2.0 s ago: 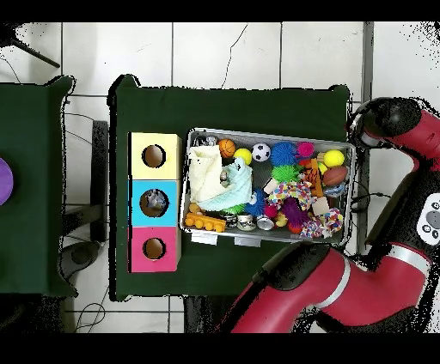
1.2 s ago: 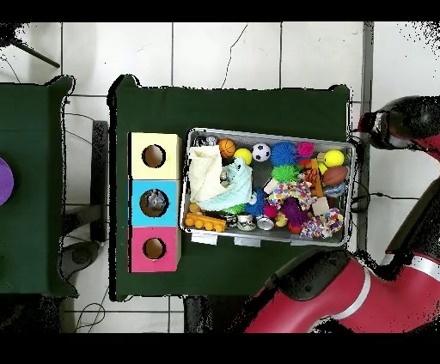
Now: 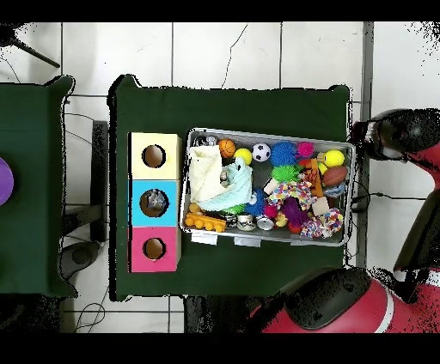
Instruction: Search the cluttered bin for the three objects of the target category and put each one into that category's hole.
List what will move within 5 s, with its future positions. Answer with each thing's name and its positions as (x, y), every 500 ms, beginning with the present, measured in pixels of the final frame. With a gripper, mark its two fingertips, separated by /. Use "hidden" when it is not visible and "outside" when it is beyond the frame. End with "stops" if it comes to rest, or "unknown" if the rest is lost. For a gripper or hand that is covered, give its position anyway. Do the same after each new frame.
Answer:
gripper: (371, 135)/(371, 135) (367, 133)/(367, 133) (364, 134)/(364, 134) (366, 139)/(366, 139) (370, 143)/(370, 143) (380, 137)/(380, 137) (377, 135)/(377, 135) (379, 137)/(379, 137) (386, 145)/(386, 145) (389, 154)/(389, 154) (375, 161)/(375, 161)

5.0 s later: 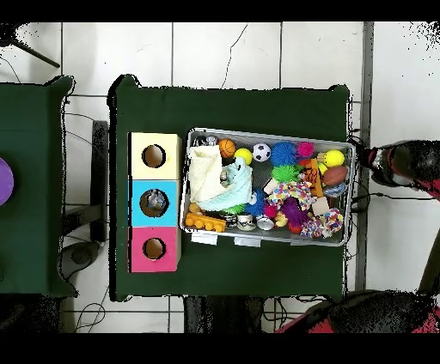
gripper: (373, 161)/(373, 161) (354, 165)/(354, 165) (343, 166)/(343, 166) (342, 165)/(342, 165) (342, 167)/(342, 167) (343, 171)/(343, 171) (347, 177)/(347, 177) (352, 173)/(352, 173) (348, 172)/(348, 172) (326, 178)/(326, 178) (319, 178)/(319, 178)

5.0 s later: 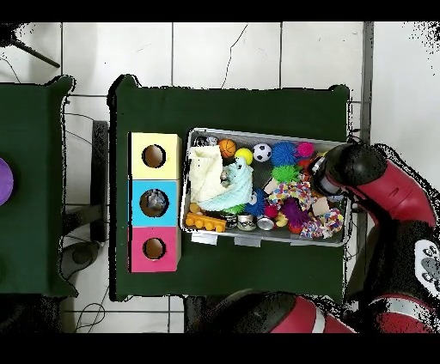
gripper: (319, 178)/(319, 178) (316, 184)/(316, 184) (311, 189)/(311, 189) (318, 190)/(318, 190) (333, 190)/(333, 190) (341, 191)/(341, 191) (341, 191)/(341, 191) (341, 193)/(341, 193) (346, 190)/(346, 190) (342, 185)/(352, 195) (333, 187)/(343, 196)

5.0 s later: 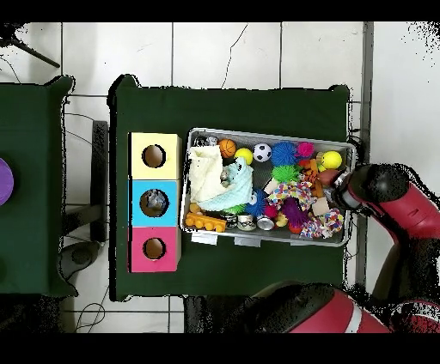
gripper: (333, 187)/(343, 196) (326, 185)/(336, 194) (326, 185)/(335, 194) (326, 184)/(335, 194) (324, 183)/(333, 193) (317, 178)/(320, 191) (321, 183)/(321, 196) (332, 189)/(331, 202) (343, 196)/(341, 209) (347, 196)/(346, 209) (349, 194)/(347, 207)

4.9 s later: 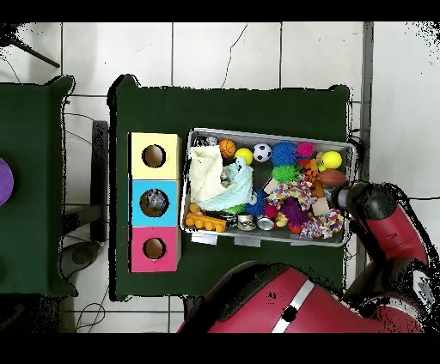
gripper: (349, 194)/(347, 207) (349, 194)/(347, 207) (349, 194)/(347, 206) (349, 194)/(347, 207) (349, 194)/(347, 207) (348, 193)/(346, 206) (341, 190)/(339, 203) (332, 194)/(331, 207) (331, 197)/(330, 210) (332, 195)/(331, 208) (333, 193)/(332, 206)

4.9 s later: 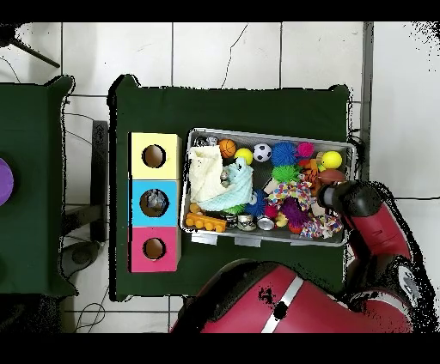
crumpled bluish plastic wrapper: hidden hidden hidden hidden hidden hidden hidden hidden (335, 196) (331, 191) (317, 184)
small brown football: (332, 178) (332, 178) (333, 179) (333, 179) (333, 179) (333, 179) (333, 178) (332, 180) (331, 187) (332, 188) hidden
gripper: (333, 194)/(331, 206) (335, 193)/(333, 206) (333, 194)/(332, 207) (334, 194)/(332, 207) (333, 195)/(332, 206) (333, 197)/(332, 204) (333, 196)/(332, 204) (341, 195)/(340, 202) (346, 199)/(346, 208) (350, 193)/(350, 202) (333, 187)/(332, 196)

